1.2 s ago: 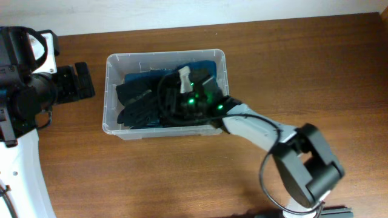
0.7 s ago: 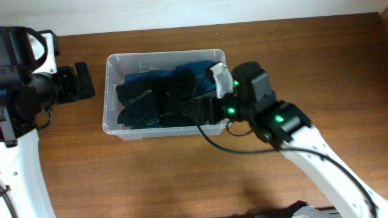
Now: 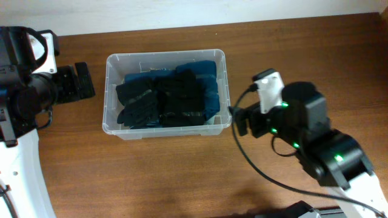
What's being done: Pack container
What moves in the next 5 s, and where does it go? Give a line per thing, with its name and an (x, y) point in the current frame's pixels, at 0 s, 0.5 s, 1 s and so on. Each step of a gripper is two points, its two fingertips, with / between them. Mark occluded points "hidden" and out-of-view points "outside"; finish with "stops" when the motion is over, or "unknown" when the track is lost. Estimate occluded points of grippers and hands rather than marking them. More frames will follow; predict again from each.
robot's left gripper: (47, 85)/(90, 76) (47, 85)/(90, 76) (47, 85)/(90, 76) (47, 85)/(90, 76) (47, 85)/(90, 76) (47, 85)/(90, 76) (48, 81)/(91, 74) (72, 134)/(111, 130) (94, 152)/(128, 151) (99, 150)/(132, 150) (102, 149)/(134, 150)
robot's right gripper: (230, 111)/(261, 96) (277, 116)/(314, 109) (270, 140)/(302, 136) (262, 146)/(292, 141) stops

